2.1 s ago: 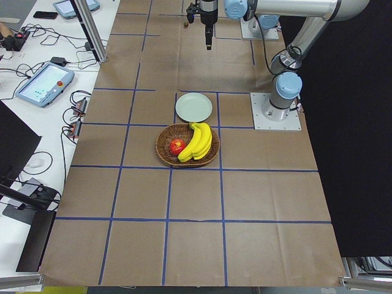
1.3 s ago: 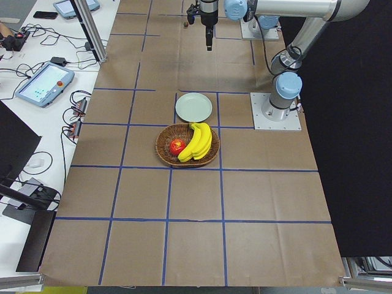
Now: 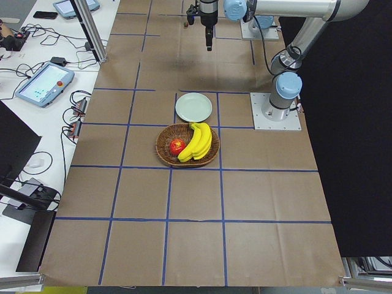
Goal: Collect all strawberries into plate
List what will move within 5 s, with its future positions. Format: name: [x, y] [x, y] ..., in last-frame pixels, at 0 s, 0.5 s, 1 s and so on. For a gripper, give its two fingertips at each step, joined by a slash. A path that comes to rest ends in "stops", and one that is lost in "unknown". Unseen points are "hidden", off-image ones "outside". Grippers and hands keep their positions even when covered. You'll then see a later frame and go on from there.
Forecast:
small red strawberry: hidden hidden hidden hidden hidden hidden hidden [190, 49] [186, 55] [181, 61] [180, 61]
robot's right gripper: [202, 6]/outside [207, 24]/[205, 16] [208, 31]/[206, 24] [209, 33]/[207, 26] [210, 32]/[209, 28] [209, 30]/[208, 28] [201, 25]/[201, 22] [194, 40]/[194, 37] [186, 61]/[187, 58] [182, 63]/[182, 59] [179, 59]/[181, 51]

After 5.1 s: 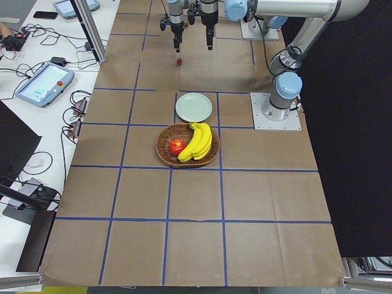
small red strawberry: [186, 24] [186, 24] [186, 24] [186, 24] hidden hidden hidden hidden hidden [183, 13] hidden
robot's left gripper: [210, 50]/[211, 37] [210, 50]/[211, 37] [210, 50]/[211, 37] [208, 52]/[208, 39] [196, 56]/[197, 43] [183, 61]/[184, 49] [176, 66]/[176, 54] [178, 68]/[178, 57] [179, 68]/[179, 58] [180, 66]/[180, 60] [179, 61]/[180, 56]
robot's right gripper: [178, 53]/[181, 44] [181, 28]/[183, 19] [186, 14]/[186, 6] [185, 20]/[185, 13] [185, 26]/[185, 18] [185, 28]/[185, 21] [186, 28]/[186, 22] [186, 28]/[186, 23] [185, 26]/[185, 23] [183, 17]/[182, 15] [181, 14]/[181, 12]

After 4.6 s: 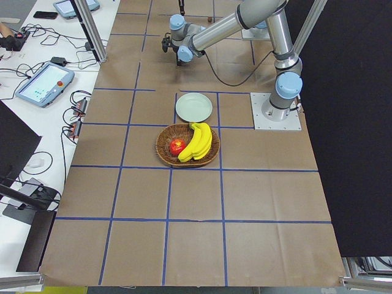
small red strawberry: [180, 63] [183, 67] [187, 76] [194, 96] [194, 105] [189, 105] [185, 105] [181, 105] stops
small red strawberry: [183, 13] hidden hidden [182, 39] [179, 58] hidden hidden hidden hidden hidden [180, 62]
robot's left gripper: [180, 65]/[180, 60] [180, 62]/[181, 57] [189, 80]/[191, 75] [194, 99]/[197, 95] [192, 107]/[196, 101] [190, 108]/[196, 98] [190, 103]/[194, 92] [185, 85]/[187, 73] [178, 68]/[177, 56] [179, 64]/[176, 53] [181, 66]/[177, 56]
robot's right gripper: [182, 16]/[182, 13] [181, 15]/[181, 12] [182, 25]/[182, 23] [182, 44]/[182, 41] [180, 61]/[180, 58] [179, 64]/[180, 60] [176, 52]/[178, 43] [181, 21]/[183, 13] [195, 5]/outside [203, 13]/[203, 5] [205, 20]/[205, 12]

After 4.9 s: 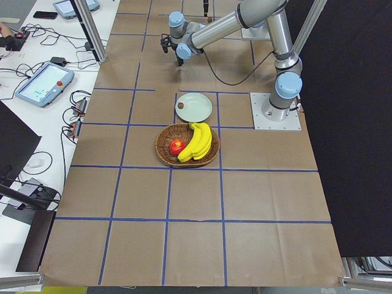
small red strawberry: [180, 62] [180, 62] [179, 62] [183, 73] [188, 90] [193, 106] [194, 106] [193, 104] stops
small red strawberry: [209, 20] [209, 20] [209, 20] [206, 18] [202, 16] [197, 13] [192, 27] [186, 44] [181, 60] [181, 61] hidden
robot's left gripper: [180, 66]/[177, 55] [180, 66]/[178, 58] [179, 64]/[178, 60] [180, 76]/[181, 72] [193, 99]/[195, 96] [198, 111]/[201, 106] [195, 112]/[201, 101] [192, 107]/[197, 95] [190, 102]/[193, 90] [189, 91]/[191, 79] [187, 77]/[190, 65]
robot's right gripper: [205, 17]/[205, 10] [206, 23]/[206, 16] [207, 23]/[207, 18] [209, 23]/[209, 20] [207, 20]/[207, 18] [197, 16]/[197, 13] [186, 28]/[186, 25] [181, 53]/[182, 50] [181, 63]/[182, 59] [178, 56]/[181, 48] [178, 23]/[180, 15]

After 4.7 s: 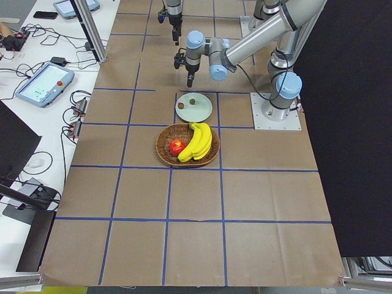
small red strawberry: hidden hidden [181, 61] [181, 61] [182, 65] [188, 77] [194, 89] [200, 102] [201, 108] [203, 108] [205, 108]
robot's left gripper: [190, 86]/[192, 73] [183, 69]/[186, 58] [179, 63]/[184, 54] [179, 65]/[184, 57] [179, 63]/[181, 60] [180, 68]/[182, 65] [193, 91]/[196, 88] [201, 106]/[203, 102] [198, 111]/[203, 105] [195, 100]/[201, 90] [199, 73]/[202, 61]
robot's right gripper: [178, 44]/[180, 35] [181, 11]/[183, 3] outside outside outside stops

